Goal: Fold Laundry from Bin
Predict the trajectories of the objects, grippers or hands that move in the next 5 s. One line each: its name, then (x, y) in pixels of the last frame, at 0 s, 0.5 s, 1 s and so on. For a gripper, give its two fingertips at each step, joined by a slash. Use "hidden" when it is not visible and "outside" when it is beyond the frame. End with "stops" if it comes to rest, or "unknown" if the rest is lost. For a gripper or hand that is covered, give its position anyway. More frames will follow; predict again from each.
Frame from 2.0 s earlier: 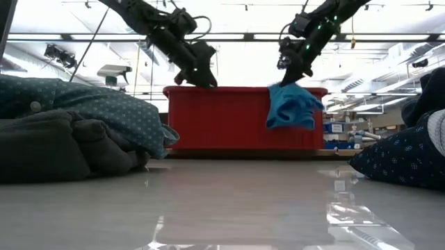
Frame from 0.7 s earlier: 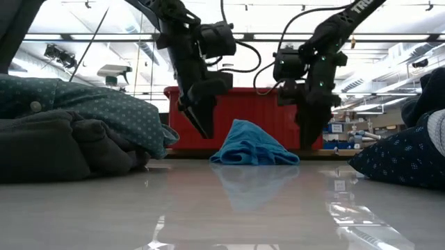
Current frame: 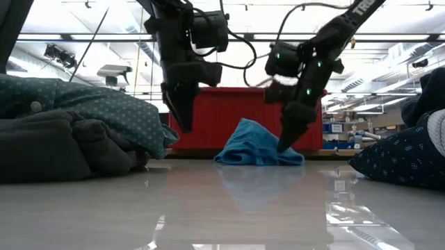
blue cloth: (257, 146) (281, 147) (299, 68) (297, 43) (288, 33) (277, 29) (274, 32) (243, 97) (223, 97) (197, 83) (190, 82)
robot's left gripper: (185, 133)/(188, 132) (221, 125)/(226, 118) (217, 82)/(221, 69) (242, 14)/outside (235, 40)/(255, 9) (241, 33)/(260, 4) (252, 25)/(256, 18) (230, 17)/(230, 16) (223, 33)/(223, 31) outside outside
robot's right gripper: (281, 151)/(281, 150) (300, 160)/(300, 160) (304, 47)/(305, 49) outside (292, 4)/(293, 6) (289, 1)/(289, 3) (283, 3)/(284, 5) (314, 40)/(317, 52) (301, 61)/(301, 75) (244, 69)/(245, 93) (231, 62)/(232, 80)

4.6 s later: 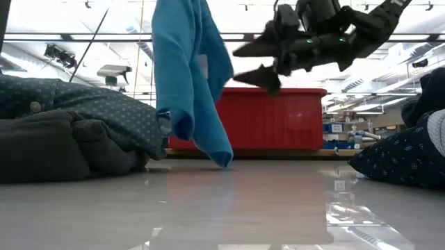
blue cloth: (191, 80) (190, 83) (188, 86) (212, 80) (253, 68) (284, 66) (279, 100) (274, 134) (271, 155) stops
robot's left gripper: outside outside outside (184, 42)/(185, 41) (218, 47)/(218, 46) (229, 13)/(229, 11) (216, 147)/(219, 146) (213, 143)/(216, 141) (201, 139)/(207, 136) (204, 114)/(206, 111) (215, 124)/(208, 122)
robot's right gripper: (235, 58)/(235, 82) (233, 61)/(231, 80) (222, 45)/(218, 60) (246, 50)/(246, 50) (277, 55)/(277, 55) (313, 16)/(313, 16) (297, 130)/(304, 134) (291, 148)/(295, 154) (303, 143)/(306, 145) (291, 119)/(293, 122) (283, 148)/(289, 149)

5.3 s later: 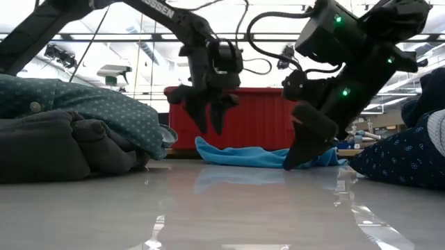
blue cloth: (271, 156) (268, 156) (294, 138) (307, 143) (305, 154) (305, 154) (305, 154) (306, 154) (303, 150) (300, 145) (295, 138)
robot's left gripper: (219, 132)/(205, 132) (202, 161)/(197, 161) (203, 108)/(202, 107) (259, 132)/(259, 132) (257, 124)/(262, 121) (252, 131)/(262, 120) (240, 135)/(253, 123) (231, 144)/(246, 127) (239, 153)/(254, 136) (255, 157)/(264, 145) (263, 103)/(263, 103)
robot's right gripper: (286, 168)/(295, 166) (319, 151)/(319, 152) (353, 79)/(353, 79) (364, 117)/(364, 118) (362, 138)/(369, 140) (303, 136)/(311, 142) (299, 163)/(310, 168) (315, 135)/(327, 144) (289, 144)/(307, 161) (286, 154)/(293, 162) (272, 107)/(273, 108)

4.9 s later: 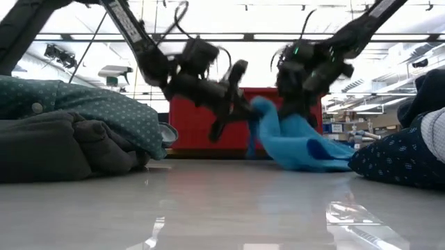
blue cloth: (298, 140) (283, 127) (283, 129) (292, 142) (293, 146) (294, 151) (294, 152) (294, 152) (315, 100) (341, 34) (401, 30)
robot's left gripper: (265, 124)/(265, 123) (241, 34)/(241, 34) (244, 94)/(244, 94) (242, 111)/(243, 110) (240, 101)/(242, 93) (212, 87)/(215, 79) (246, 136)/(256, 109) (252, 160)/(266, 131) (254, 157)/(259, 149) (288, 46)/(288, 44) outside
robot's right gripper: (275, 126)/(276, 127) (275, 63)/(275, 63) (302, 107)/(303, 108) (310, 148)/(313, 151) (301, 124)/(307, 134) (327, 123)/(334, 131) (326, 124)/(350, 144) (308, 139)/(341, 166) (275, 160)/(283, 170) (301, 64)/(302, 67) outside

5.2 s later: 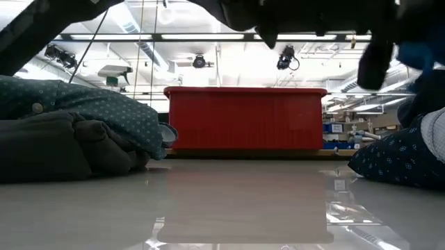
blue cloth: (435, 45) (435, 101) (436, 86) (435, 90) stops
red plastic bin: (245, 119) (245, 119) (245, 119) (245, 119) (245, 119) (245, 119) (245, 119) (248, 122) (255, 120) stops
navy patterned garment: (410, 154) (413, 158) (419, 161) stops
plain dark garment: (430, 99) (428, 124) (437, 121) stops
robot's left gripper: outside outside (396, 71)/(423, 32) (294, 52)/(304, 37) (234, 80)/(240, 77) (222, 80)/(224, 81) (211, 91)/(212, 92) (202, 98)/(203, 94) (206, 80)/(207, 73) (189, 26)/(196, 17) outside
robot's right gripper: outside outside outside outside (339, 40)/(341, 44) (283, 72)/(286, 72) (276, 92)/(277, 89) (289, 97)/(290, 99) (309, 77)/(310, 85) (287, 30)/(291, 42) (271, 2)/(272, 24)

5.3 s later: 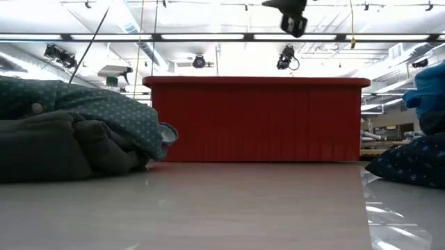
green dotted shirt: (82, 112) (82, 113) (82, 114) (82, 115) (108, 112) (134, 110) (152, 97) (159, 67) (166, 38) hidden (229, 26)
gray folded pants: (66, 147) (66, 147) (66, 147) (66, 147) (95, 149) (125, 151) (146, 142) (154, 116) (162, 89) (195, 39) (218, 44)
robot's left gripper: outside (29, 49)/(49, 39) outside outside (21, 170)/(69, 156) (43, 106)/(87, 86) outside/(31, 132) (69, 176)/(104, 146) (133, 157)/(136, 153) (174, 41)/(176, 37) (200, 16)/(201, 14)
robot's right gripper: outside/(265, 7) (237, 20)/(242, 45) (206, 61)/(220, 91) (203, 53)/(217, 85) (228, 55)/(243, 89) (256, 61)/(268, 89) (246, 99)/(261, 126) (203, 131)/(218, 164) (194, 131)/(197, 139) (214, 37)/(215, 46) (238, 16)/(239, 21)

